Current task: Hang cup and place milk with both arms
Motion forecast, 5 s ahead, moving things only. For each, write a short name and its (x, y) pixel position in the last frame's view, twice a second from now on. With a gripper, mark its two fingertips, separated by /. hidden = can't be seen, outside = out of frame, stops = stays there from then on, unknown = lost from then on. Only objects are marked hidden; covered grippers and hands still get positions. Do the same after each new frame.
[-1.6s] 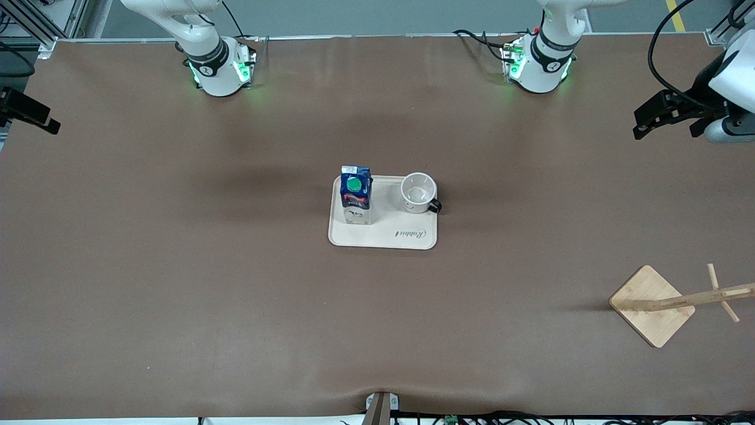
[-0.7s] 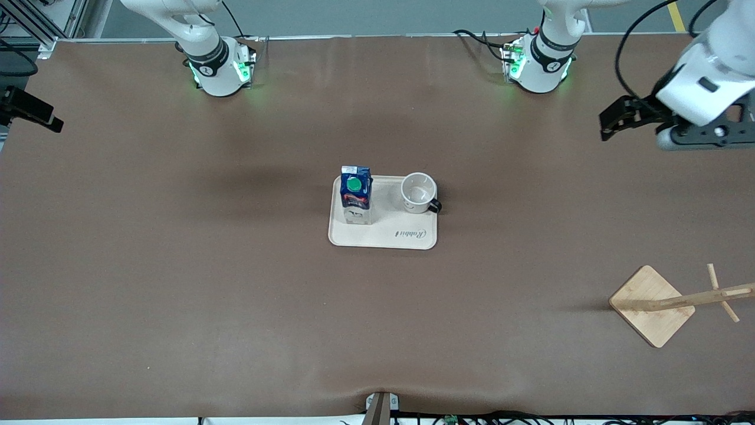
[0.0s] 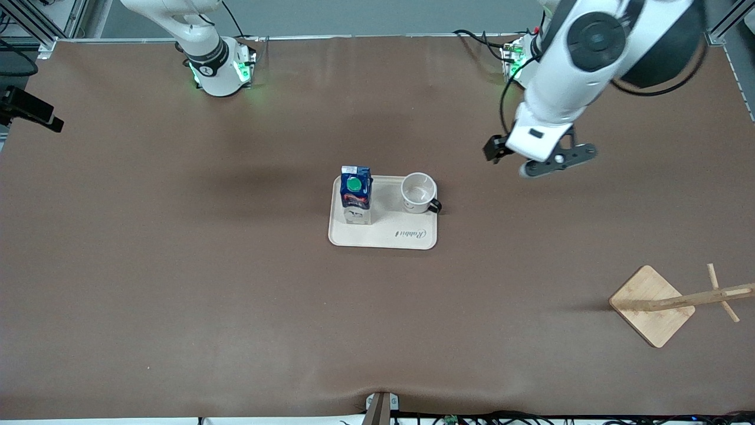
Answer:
white smiley cup: (419, 192) (419, 192) (419, 192) (419, 193) (421, 202) (423, 210) (463, 228) (527, 250) (590, 271) (651, 273) (694, 270)
robot's left gripper: (494, 159)/(533, 147) (443, 173)/(472, 155) (421, 184)/(441, 165) (418, 186)/(431, 172) (422, 181)/(424, 180) (423, 196)/(425, 194) (466, 212)/(468, 210) (530, 239)/(532, 237) (603, 259)/(605, 257) (666, 261)/(668, 260) (706, 259)/(708, 257)
robot's right gripper: (11, 120)/(60, 127) (11, 120)/(60, 127) (9, 131)/(58, 138) (30, 154)/(76, 160) (60, 174)/(103, 178) (114, 198)/(152, 199) (163, 189)/(202, 195) (237, 179)/(276, 182) (321, 178)/(358, 179) (332, 182)/(368, 183) (342, 181)/(376, 181)

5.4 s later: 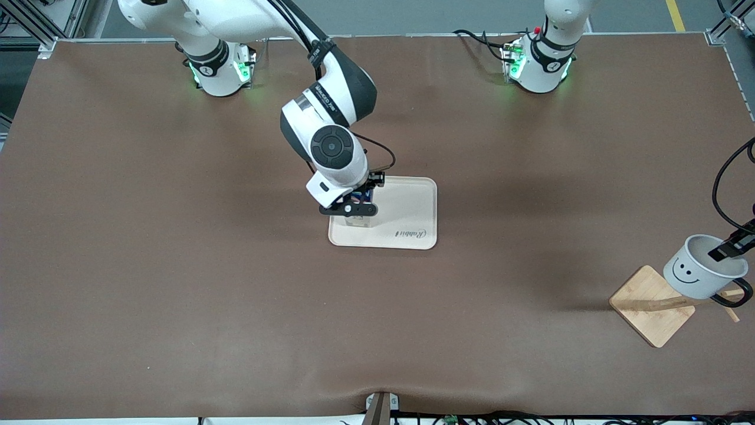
white smiley cup: (704, 268) (700, 266) (699, 267) (702, 282) (708, 303) (709, 302) (706, 292) (703, 289) (704, 288) (705, 298) (704, 292)
blue and white milk carton: (357, 198) (330, 199) (256, 205) (168, 215) (149, 209) (154, 208) (156, 205) stops
robot's left gripper: (715, 257)/(717, 256) (712, 256)/(714, 254) (708, 254)/(709, 252) (697, 255)/(704, 248) (688, 255)/(713, 237) (675, 235)/(708, 219) (655, 218)/(699, 206) (643, 201)/(691, 192) (633, 188)/(683, 180) (629, 171)/(681, 164) (637, 153)/(688, 148)
robot's right gripper: (345, 185)/(371, 185) (316, 185)/(341, 188) (238, 189)/(264, 196) (131, 201)/(156, 204) (121, 197)/(143, 200) (126, 200)/(147, 201) (120, 198)/(149, 200) (104, 198)/(135, 198) (77, 211)/(113, 210) (31, 203)/(76, 199) (29, 136)/(75, 131)

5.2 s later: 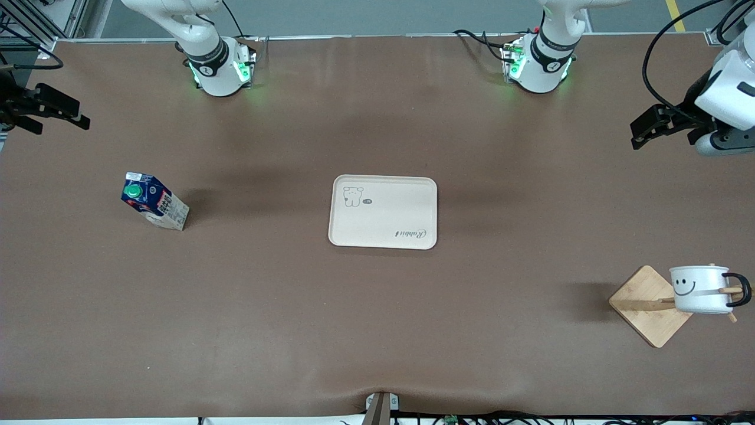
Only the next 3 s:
robot's right gripper: (43, 130)/(87, 125) (21, 137)/(72, 130) stops

